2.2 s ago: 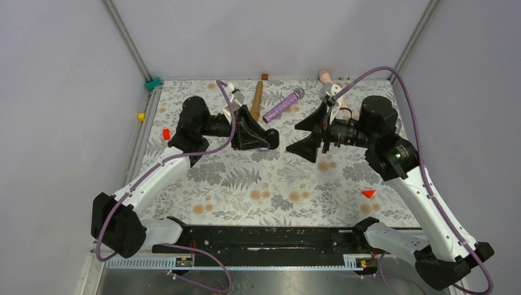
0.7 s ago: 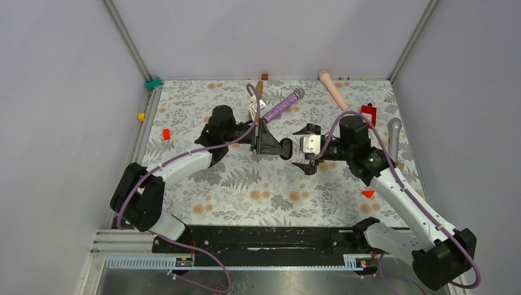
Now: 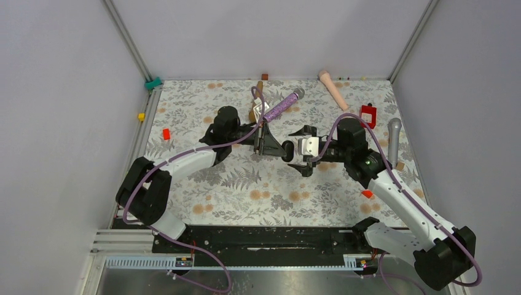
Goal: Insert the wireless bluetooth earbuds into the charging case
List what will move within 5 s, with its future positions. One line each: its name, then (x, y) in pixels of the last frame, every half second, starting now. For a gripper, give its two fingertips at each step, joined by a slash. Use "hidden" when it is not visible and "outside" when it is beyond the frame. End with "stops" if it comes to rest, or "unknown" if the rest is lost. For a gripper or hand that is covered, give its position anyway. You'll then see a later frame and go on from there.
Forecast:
black charging case: (287, 151) (288, 151) (288, 152) (286, 154) (278, 161) (268, 163) hidden hidden hidden (274, 157) (277, 157)
robot's left gripper: (287, 153)/(288, 154) (287, 152)/(288, 153) (287, 154)/(288, 155) (279, 142)/(280, 148) (260, 130)/(260, 161) (265, 154)/(257, 181) (269, 160)/(264, 175) (270, 164)/(268, 171) (274, 165)/(273, 171) (275, 158)/(276, 164) (280, 160)/(280, 165)
robot's right gripper: (288, 163)/(288, 136) (287, 163)/(287, 139) (287, 162)/(287, 141) (286, 164)/(286, 143) (278, 173)/(277, 157) (269, 168)/(268, 163) (269, 169)/(268, 165) (269, 171)/(268, 169) (276, 169)/(275, 162) (296, 150)/(304, 129) (295, 150)/(303, 131)

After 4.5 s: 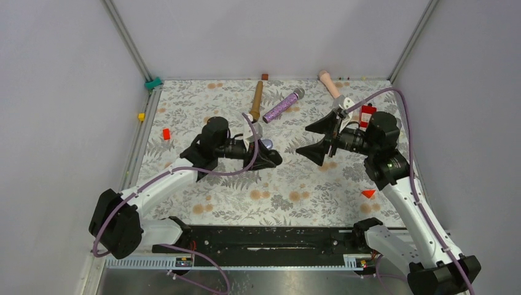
black charging case: (274, 157) (278, 157) (278, 158) (279, 160) (279, 163) (279, 163) (280, 165) (260, 153) (256, 156) (260, 164) (260, 166)
robot's left gripper: (276, 159)/(276, 164) (281, 161)/(280, 165) (281, 161)/(281, 165) (282, 163)/(281, 168) (282, 167)/(282, 171) (282, 167)/(282, 171) (281, 171)/(280, 175) (258, 150)/(257, 156) (262, 168)/(260, 174) stops
robot's right gripper: (297, 149)/(305, 128) (294, 151)/(303, 132) (287, 163)/(292, 141) (284, 162)/(289, 142) (281, 163)/(285, 145) (283, 164)/(288, 145) (290, 153)/(300, 130) (309, 123)/(325, 111) (336, 120)/(344, 120) (340, 134)/(343, 135) (340, 140)/(343, 141)

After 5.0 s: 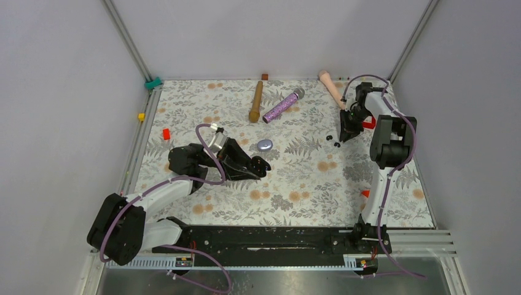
black earbud: (337, 145) (336, 145) (335, 148) (332, 155) (324, 163) stops
robot's right gripper: (340, 140)/(343, 141) (337, 143)/(340, 144) (336, 146)/(339, 147) (335, 155)/(337, 155) (326, 161)/(327, 161) (326, 152)/(328, 152) (326, 157)/(329, 155) (325, 161)/(328, 158) (325, 162)/(328, 159) (323, 163)/(327, 160) (323, 164)/(324, 164)

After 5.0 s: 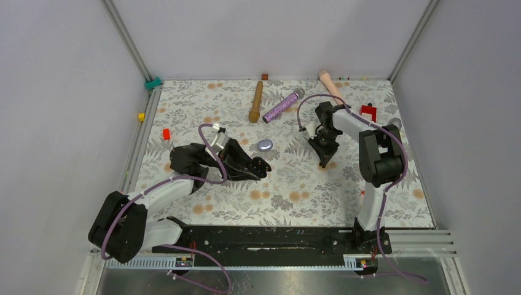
black earbud: (322, 165) (321, 154) (309, 144) (283, 149) (274, 157) (269, 161) hidden hidden hidden hidden hidden
robot's left gripper: (263, 171)/(261, 177) (263, 170)/(261, 176) (265, 167)/(263, 173) (266, 163)/(265, 168) stops
robot's right gripper: (324, 164)/(324, 164) (323, 154)/(323, 154) (317, 137)/(317, 137) (286, 148)/(287, 147) (275, 158)/(276, 157) (271, 162)/(272, 161) stops

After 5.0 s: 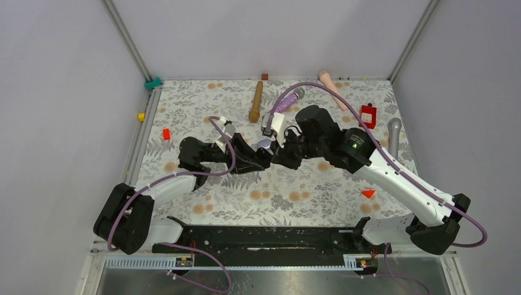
black earbud: hidden hidden hidden hidden (329, 138) (329, 138) (329, 138) (328, 139) (326, 141) (322, 145) (315, 150)
robot's right gripper: (271, 161)/(272, 159) (269, 160)/(269, 160) (268, 162)/(268, 161) (277, 150)/(278, 147) (308, 118)/(329, 101) (331, 120)/(348, 112) (332, 129)/(342, 125) (333, 137)/(339, 135) (333, 143)/(338, 140) (330, 146)/(334, 142) (321, 152)/(324, 148)

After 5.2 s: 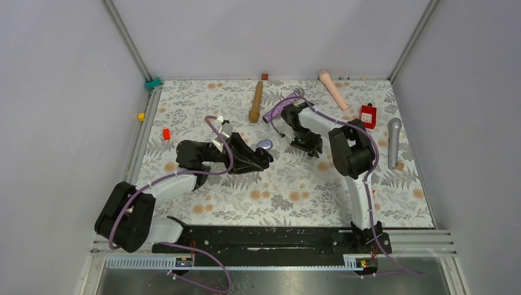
robot's right gripper: (318, 157)/(321, 153) (308, 162)/(310, 157) (303, 154)/(307, 149) (305, 159)/(309, 154) (309, 159)/(313, 154) (313, 157)/(316, 154) (312, 157)/(316, 152) (316, 152)/(321, 148) (319, 152)/(324, 150) (320, 154)/(324, 152) (321, 158)/(325, 156)

